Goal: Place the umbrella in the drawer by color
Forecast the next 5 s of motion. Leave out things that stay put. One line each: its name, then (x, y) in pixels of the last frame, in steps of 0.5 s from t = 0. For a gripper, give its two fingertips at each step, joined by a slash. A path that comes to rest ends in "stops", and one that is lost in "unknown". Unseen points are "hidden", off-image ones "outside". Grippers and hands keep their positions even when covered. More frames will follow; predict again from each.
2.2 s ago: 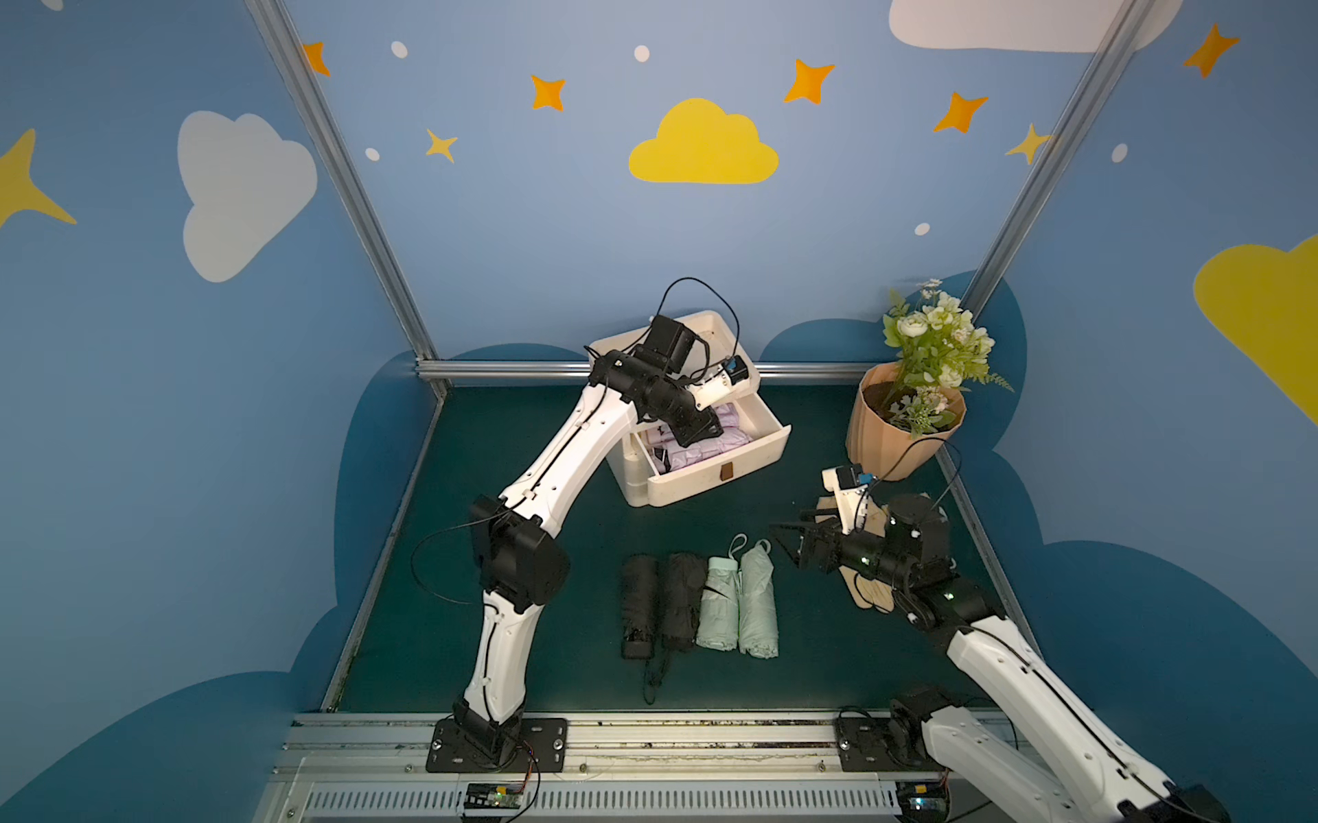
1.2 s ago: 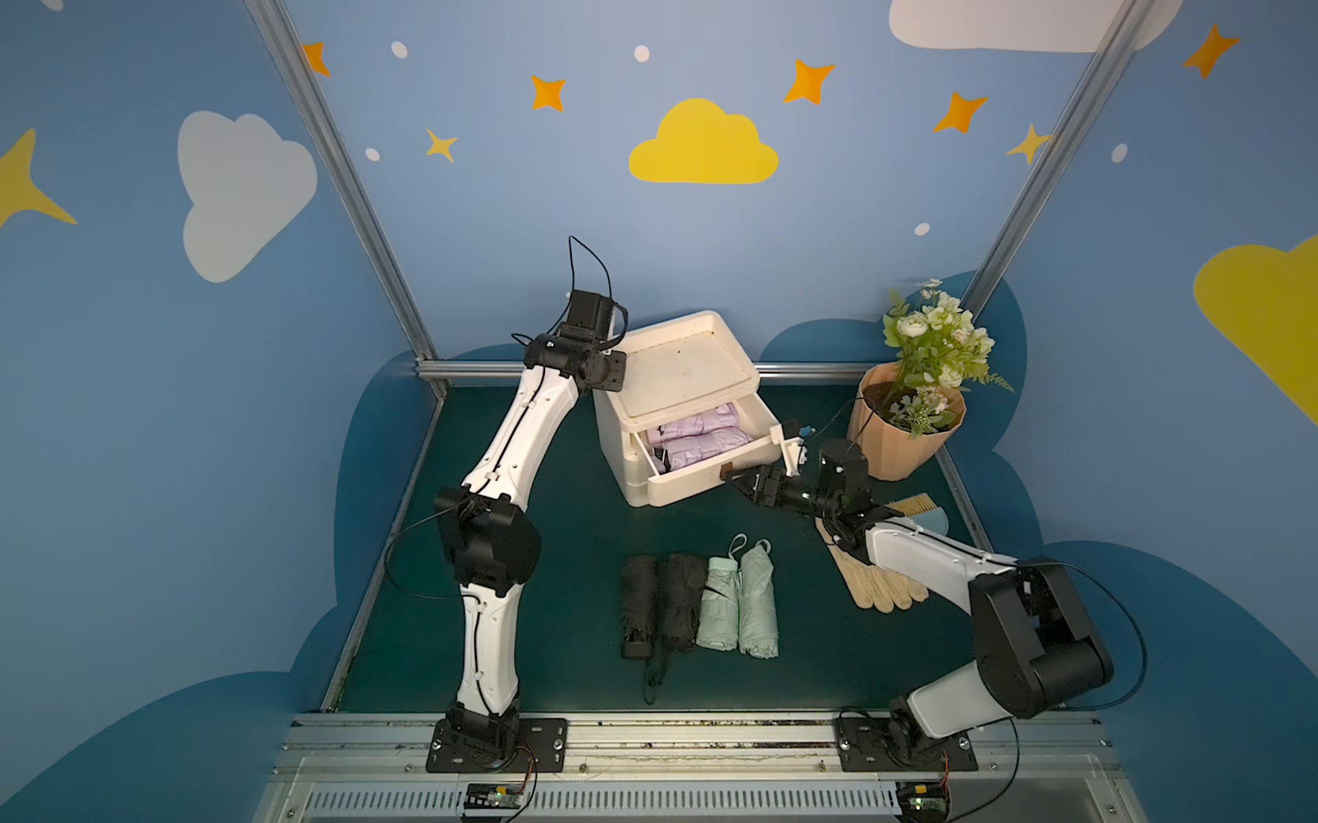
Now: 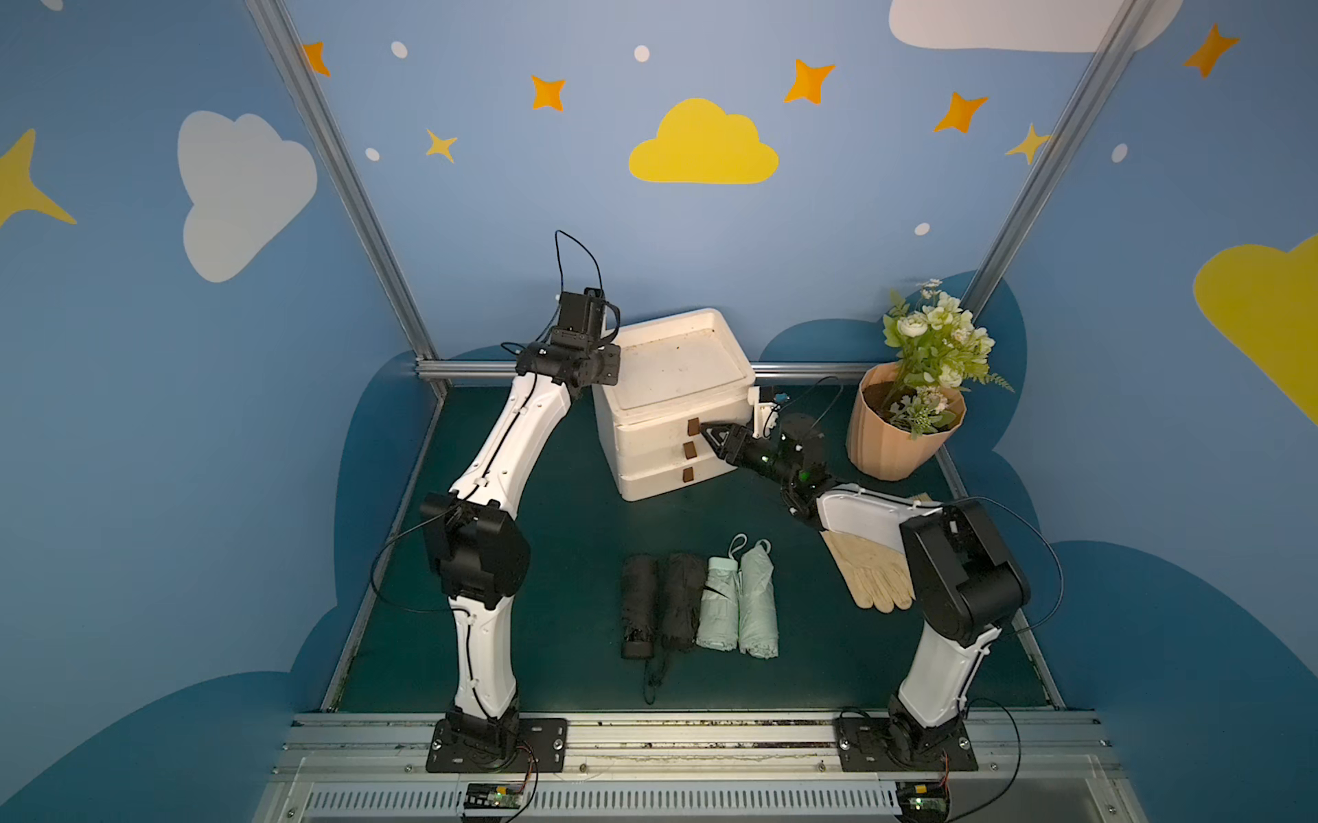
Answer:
white middle drawer: (684, 449) (684, 449) (684, 449) (684, 449) (684, 449) (686, 454) (699, 470) stops
robot's left gripper: (594, 360)/(603, 361) (594, 360)/(603, 361) (594, 360)/(604, 362) (594, 360)/(604, 362) (595, 360)/(604, 362) (595, 361)/(604, 362) (595, 361)/(603, 362) (596, 375)/(622, 378) (554, 415)/(604, 416) (534, 482)/(584, 475) (528, 485)/(579, 477)
robot's right gripper: (702, 426)/(713, 430) (699, 425)/(712, 429) (704, 456)/(720, 462) (686, 452)/(697, 460) (685, 449)/(690, 454) (693, 461)/(694, 461) (717, 499)/(717, 499) (723, 514)/(733, 519) (763, 543)/(792, 545) (745, 604)/(788, 603) (745, 610)/(770, 611)

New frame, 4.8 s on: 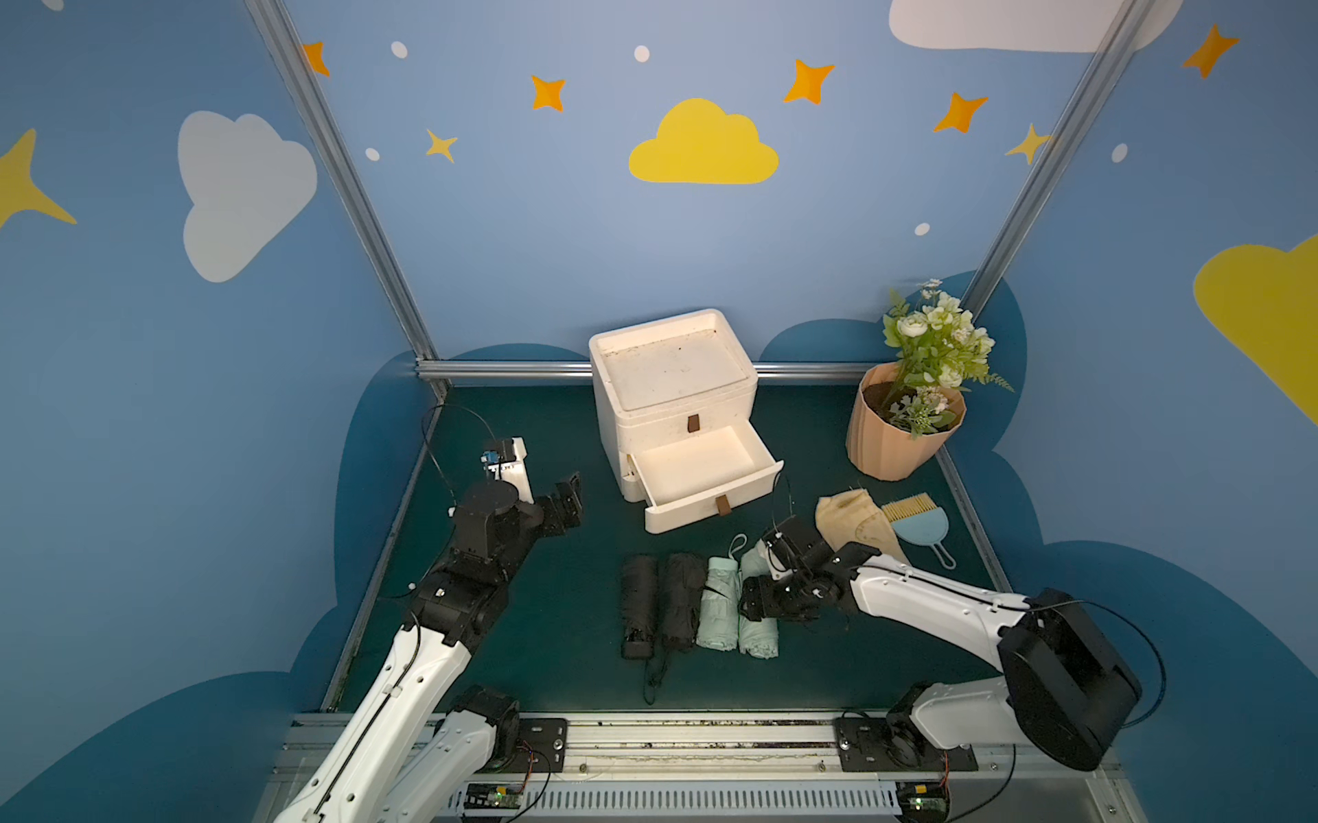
larger mint green umbrella: (758, 603) (764, 601) (774, 545) (755, 528) (742, 529) (739, 522) (722, 449) (712, 456) stops
robot's left gripper: (528, 484)/(578, 476) (534, 486)/(583, 478) (608, 470)/(643, 475) (706, 492)/(723, 526) (748, 501)/(759, 529) (753, 501)/(759, 514) (731, 417)/(744, 433) (719, 431)/(727, 447) (707, 429)/(714, 451) (712, 419)/(721, 454) (714, 417)/(724, 459)
robot's right gripper: (740, 610)/(777, 610) (751, 610)/(771, 611) (765, 556)/(778, 550) (747, 544)/(751, 528) (733, 548)/(735, 531) (743, 549)/(755, 515) (766, 549)/(802, 532) (751, 547)/(778, 553) stops

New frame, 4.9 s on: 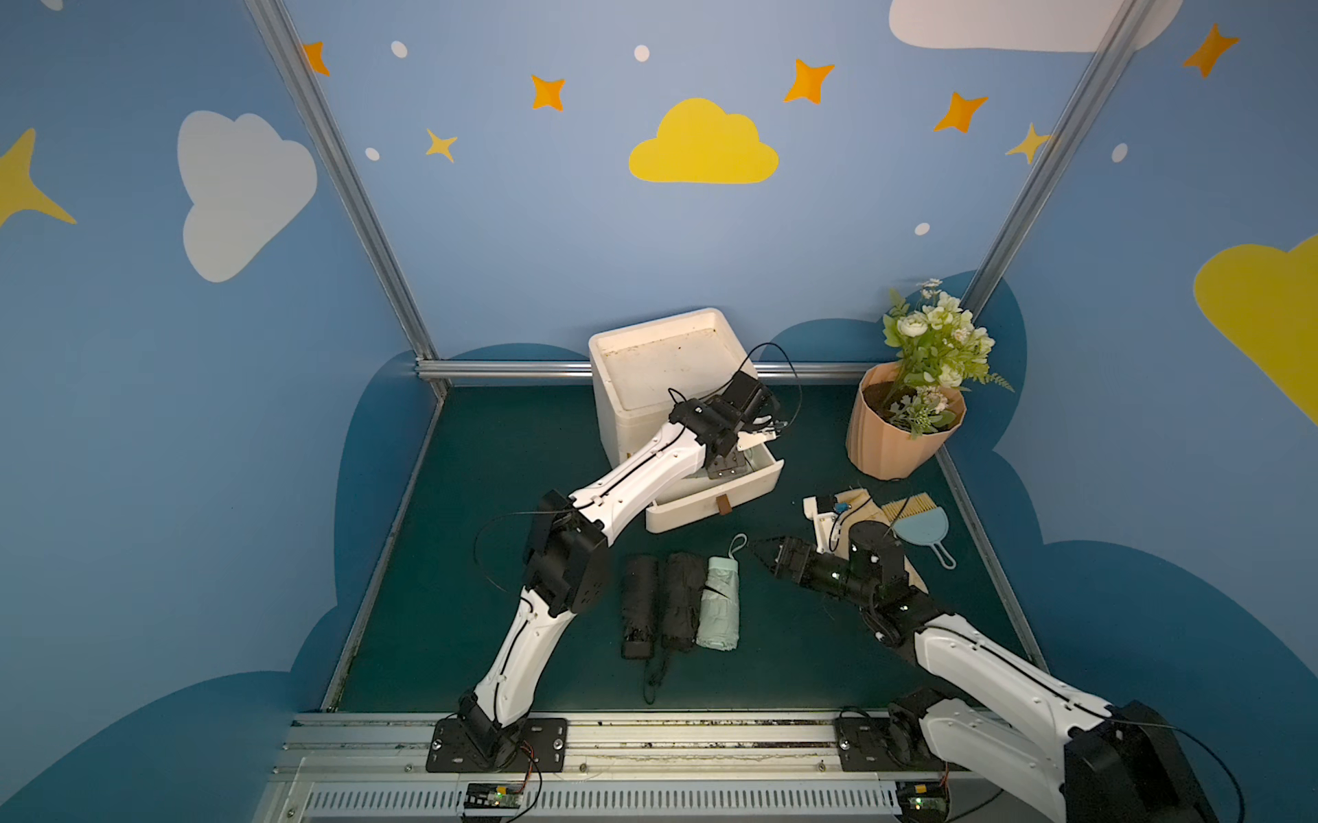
robot's left gripper: (714, 417)/(724, 459) (689, 382)/(716, 426) (596, 437)/(651, 465) (561, 468)/(621, 483) (559, 469)/(620, 482) (573, 471)/(631, 485) (603, 471)/(656, 484) (610, 477)/(662, 488) (604, 476)/(657, 488) (590, 481)/(645, 494) (592, 482)/(646, 494)
robot's right gripper: (749, 545)/(774, 554) (731, 551)/(760, 560) (702, 591)/(740, 591) (703, 609)/(739, 603) (707, 604)/(727, 600) (738, 597)/(754, 596) (753, 559)/(759, 560) (738, 569)/(766, 570) (699, 588)/(738, 587) (716, 604)/(751, 596) (726, 609)/(758, 594)

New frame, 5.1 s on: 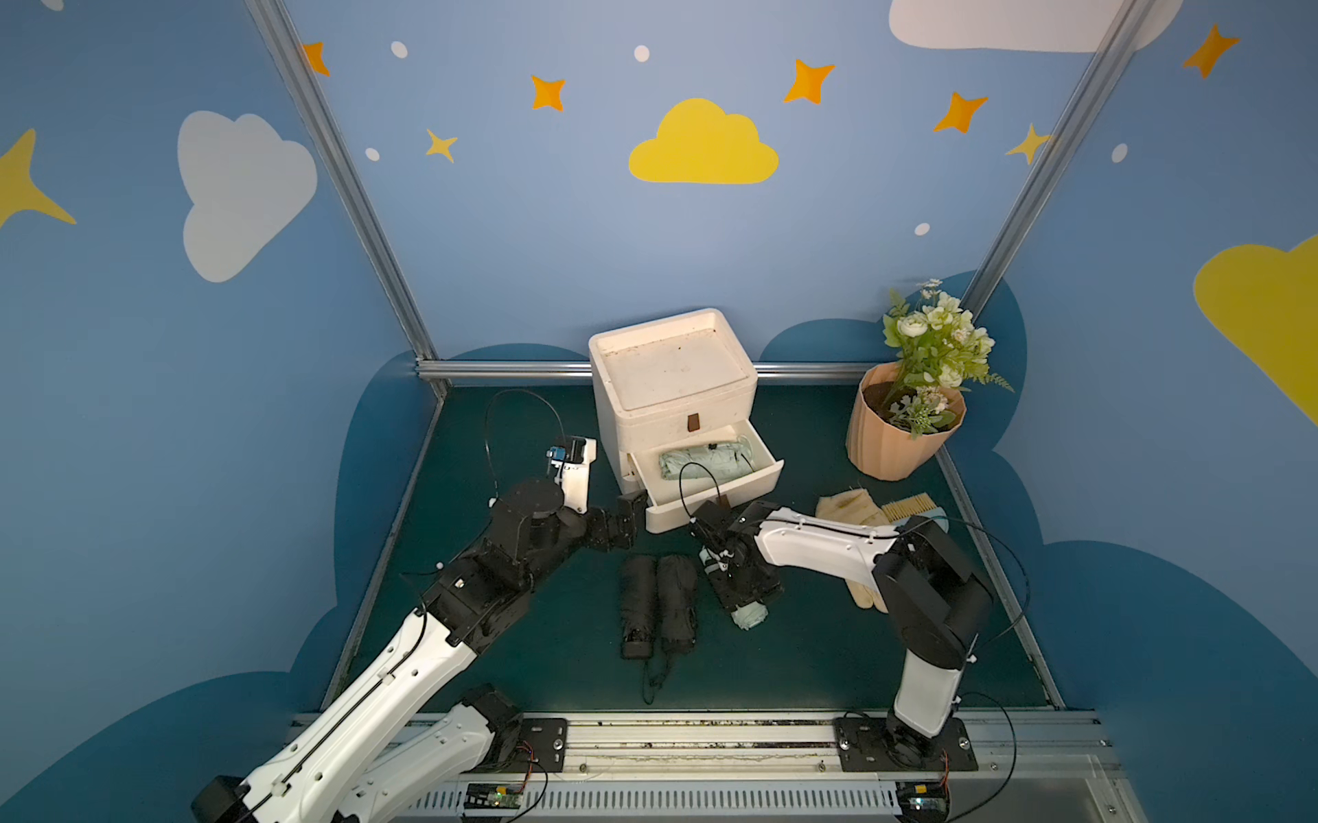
smaller mint green umbrella: (735, 586) (743, 565) (756, 519) (758, 503) (753, 498) (735, 471) (702, 440) (695, 468) stops
robot's left gripper: (591, 482)/(645, 494) (616, 486)/(664, 498) (696, 485)/(730, 502) (746, 486)/(782, 504) (755, 485)/(767, 489) (730, 438)/(742, 446) (709, 433)/(716, 443) (707, 459)/(712, 469) (707, 467)/(712, 476) (710, 462)/(715, 476) (702, 446)/(712, 470)
robot's right gripper: (728, 607)/(752, 597) (728, 569)/(747, 563) (742, 529)/(754, 517) (735, 528)/(748, 515) (736, 528)/(753, 514) (771, 517)/(802, 494) (784, 534)/(814, 525) (789, 536)/(819, 530) stops

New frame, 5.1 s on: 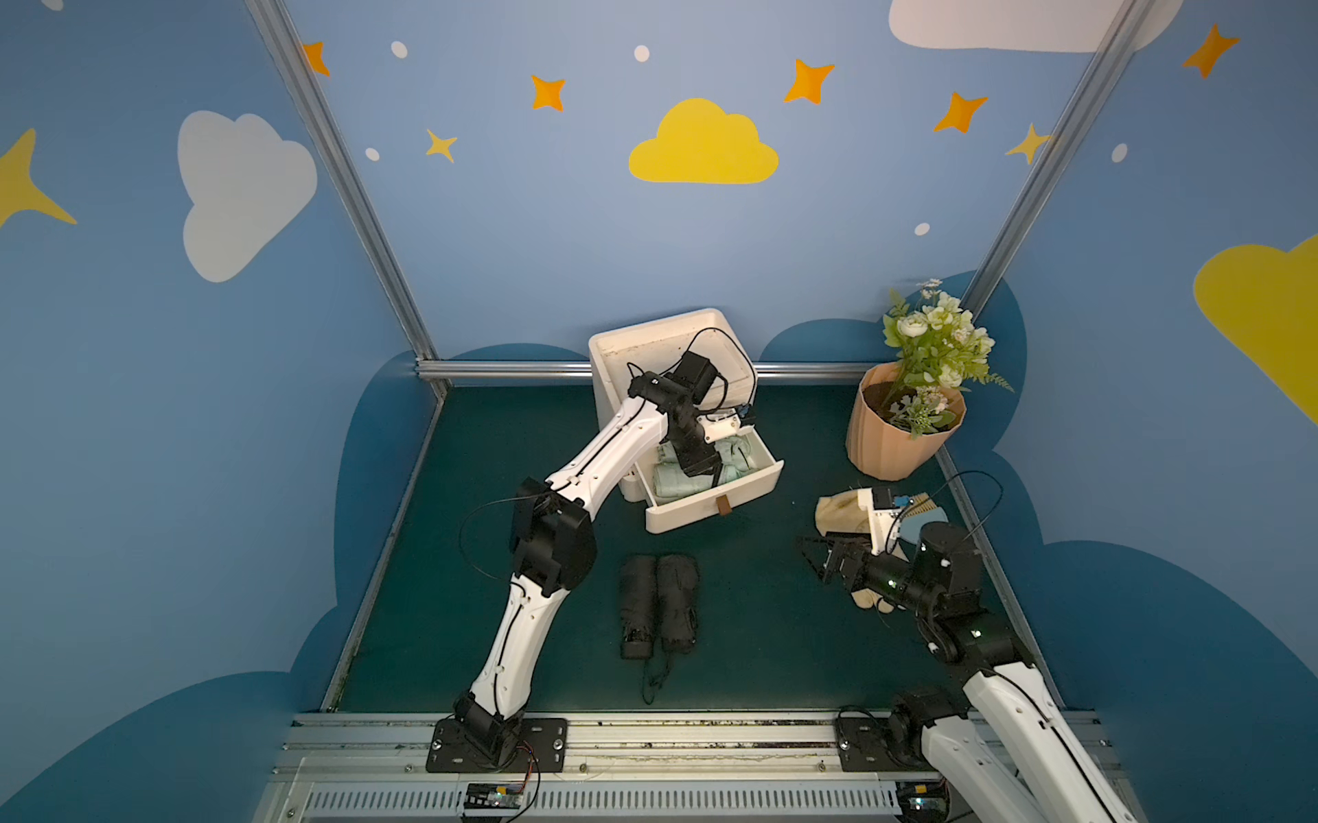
white middle drawer: (704, 477) (704, 477) (704, 477) (704, 477) (704, 477) (704, 477) (704, 477) (703, 474) (698, 469) (690, 455) (685, 448)
robot's left gripper: (702, 446)/(712, 471) (701, 399)/(719, 430) (589, 350)/(644, 364) (556, 367)/(601, 356) (587, 365)/(612, 357) stops
robot's right gripper: (796, 539)/(827, 536) (790, 536)/(817, 537) (770, 528)/(788, 539) (753, 532)/(773, 545) (737, 527)/(752, 537) (722, 508)/(734, 516) (716, 501)/(722, 505) (711, 498)/(717, 502) (711, 482)/(716, 486) (699, 453)/(704, 455) (690, 443)/(696, 446)

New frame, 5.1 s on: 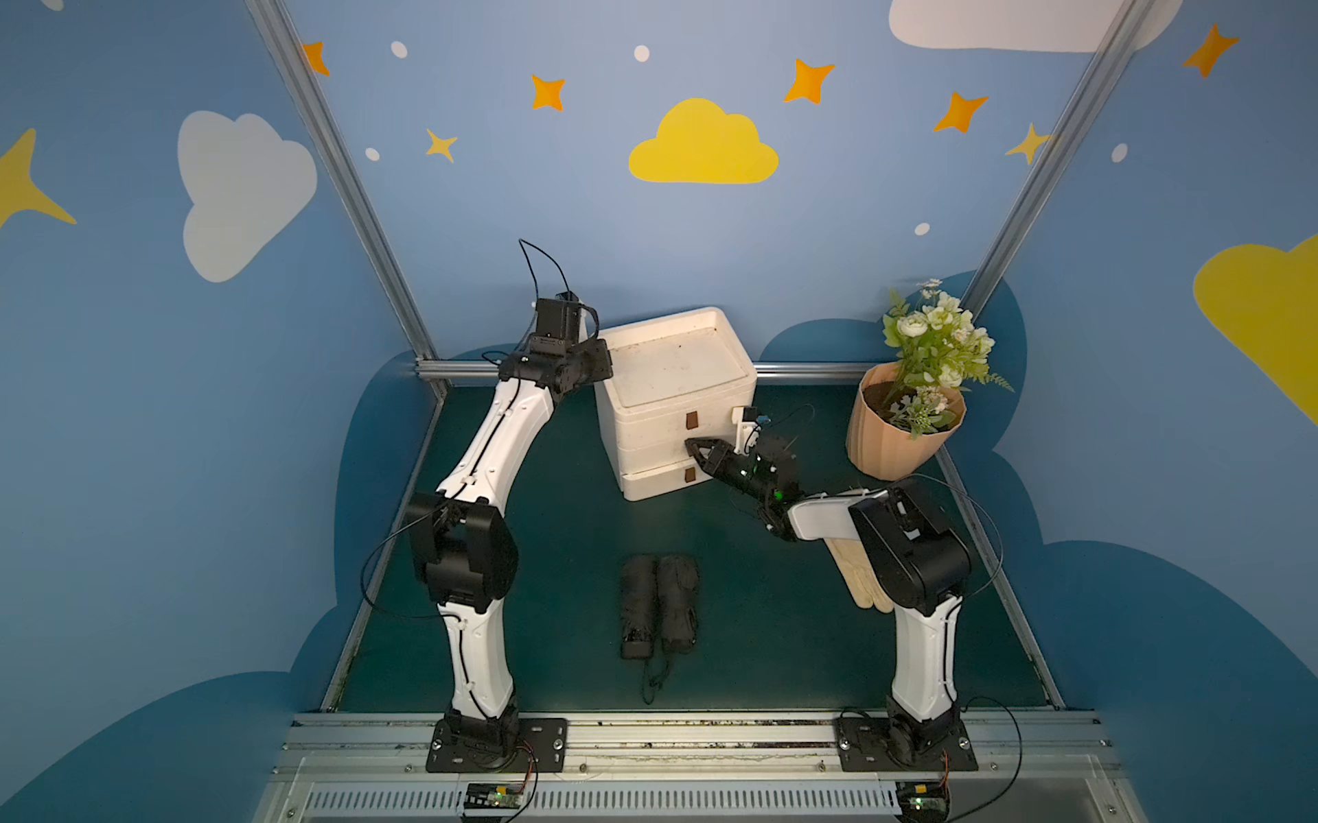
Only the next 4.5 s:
robot's right gripper: (689, 440)/(694, 444) (710, 455)/(725, 462) (700, 488)/(716, 497) (682, 471)/(696, 480) (679, 470)/(690, 478) (683, 477)/(691, 482) (686, 473)/(693, 478) (689, 475)/(691, 476) (698, 490)/(699, 490) (710, 518)/(710, 518)

